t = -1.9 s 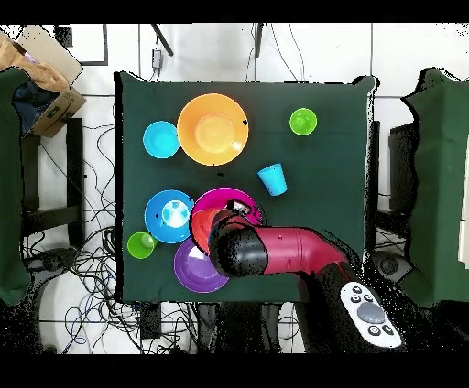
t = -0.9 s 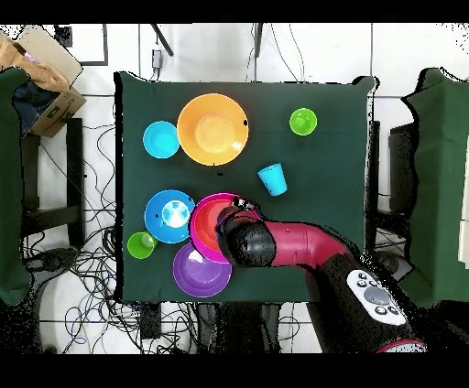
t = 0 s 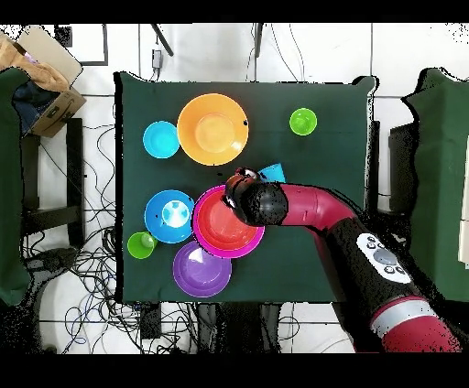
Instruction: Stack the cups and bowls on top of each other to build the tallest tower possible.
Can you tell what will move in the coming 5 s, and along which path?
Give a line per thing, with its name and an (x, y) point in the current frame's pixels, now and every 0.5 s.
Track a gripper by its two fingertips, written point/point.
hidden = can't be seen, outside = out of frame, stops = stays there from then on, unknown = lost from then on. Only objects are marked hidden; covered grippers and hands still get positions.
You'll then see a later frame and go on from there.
gripper: (230, 187)/(238, 175) (226, 179)/(233, 165) (229, 158)/(236, 142) (269, 120)/(278, 103) (310, 100)/(321, 84) (308, 105)/(318, 90) (302, 106)/(312, 90) (315, 105)/(325, 90) (318, 109)/(329, 93) (320, 99)/(332, 81) (309, 106)/(320, 86)

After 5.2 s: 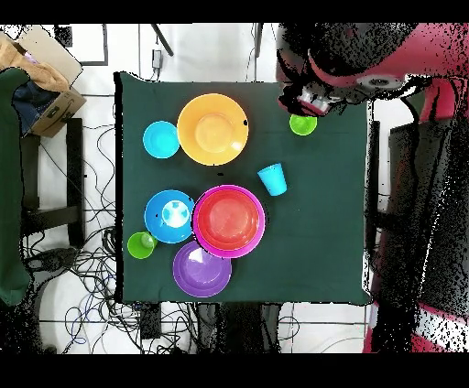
gripper: (307, 107)/(318, 87) (268, 119)/(278, 97) (201, 106)/(213, 86) (175, 107)/(191, 91) (184, 95)/(199, 80) (189, 105)/(205, 91) (172, 148)/(188, 137) (176, 153)/(193, 144) (193, 156)/(209, 147) (195, 161)/(210, 153) (185, 171)/(200, 162)

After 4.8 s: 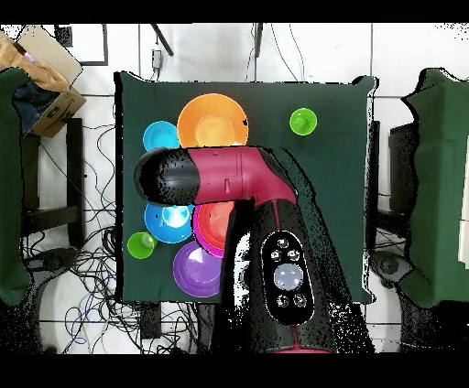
gripper: (192, 165)/(207, 157) (179, 173)/(193, 164) (174, 174)/(188, 165) (172, 179)/(185, 170) (159, 183)/(172, 175) (170, 178)/(184, 170) (179, 182)/(192, 175) (165, 190)/(178, 182) (153, 198)/(165, 190) (152, 205)/(163, 197) (151, 211)/(162, 203)

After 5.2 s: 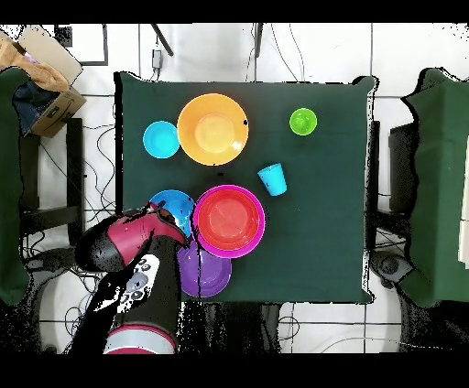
gripper: (152, 211)/(163, 204) (157, 211)/(168, 204) (156, 216)/(166, 208) (155, 216)/(165, 209) (148, 213)/(158, 205) (142, 209)/(152, 201) (151, 211)/(160, 203) (161, 213)/(170, 206) (159, 216)/(168, 208) (147, 208)/(158, 201) (135, 193)/(149, 189)

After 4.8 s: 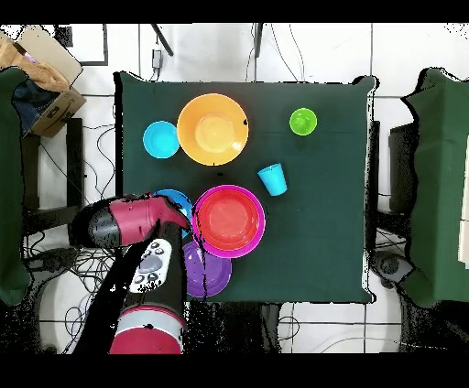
gripper: (143, 199)/(157, 195) (128, 193)/(143, 189) (121, 199)/(135, 195) (125, 195)/(140, 195) (147, 182)/(161, 184) (157, 175)/(170, 178) (158, 176)/(171, 178) (160, 178)/(173, 180) (154, 181)/(168, 182) (154, 176)/(168, 177) (139, 182)/(154, 182)

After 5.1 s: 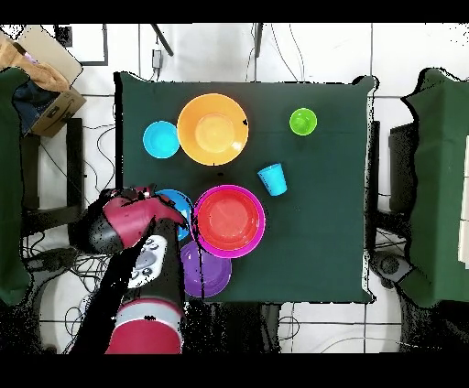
gripper: (134, 184)/(148, 183) (130, 187)/(144, 185) (153, 191)/(165, 189) (166, 189)/(177, 187) (170, 184)/(182, 183) (166, 184)/(178, 183) (147, 165)/(161, 165) (150, 161)/(165, 162) (145, 205)/(159, 206) (137, 234)/(151, 234) (127, 210)/(142, 209)

